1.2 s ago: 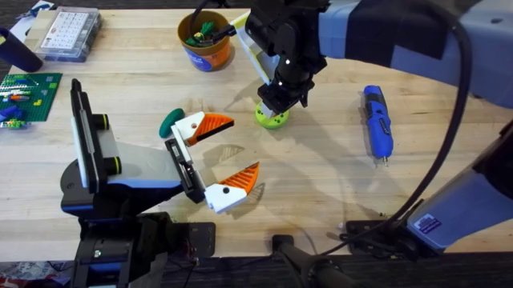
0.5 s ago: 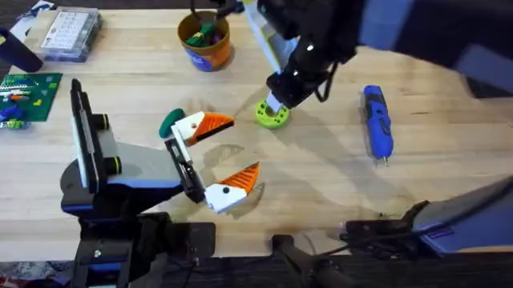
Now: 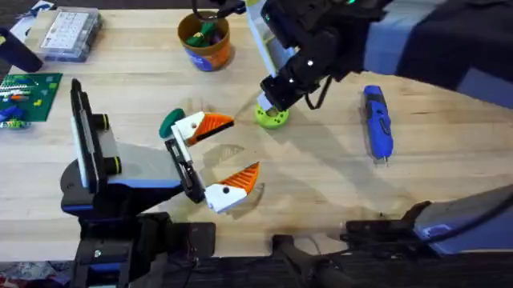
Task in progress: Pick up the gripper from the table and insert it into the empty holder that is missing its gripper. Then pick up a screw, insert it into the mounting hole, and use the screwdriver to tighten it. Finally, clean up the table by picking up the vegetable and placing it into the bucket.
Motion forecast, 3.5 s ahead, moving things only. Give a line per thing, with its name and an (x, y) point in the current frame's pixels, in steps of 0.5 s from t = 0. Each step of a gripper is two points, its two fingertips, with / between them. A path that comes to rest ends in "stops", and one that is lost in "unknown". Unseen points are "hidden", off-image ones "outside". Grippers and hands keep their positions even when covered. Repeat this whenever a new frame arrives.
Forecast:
right gripper: (264, 110)/(280, 83) (262, 112)/(278, 90) (261, 114)/(276, 96) (260, 114)/(275, 96) (259, 113)/(274, 95) (258, 113)/(273, 95) (260, 112)/(272, 98) (268, 112)/(275, 102)

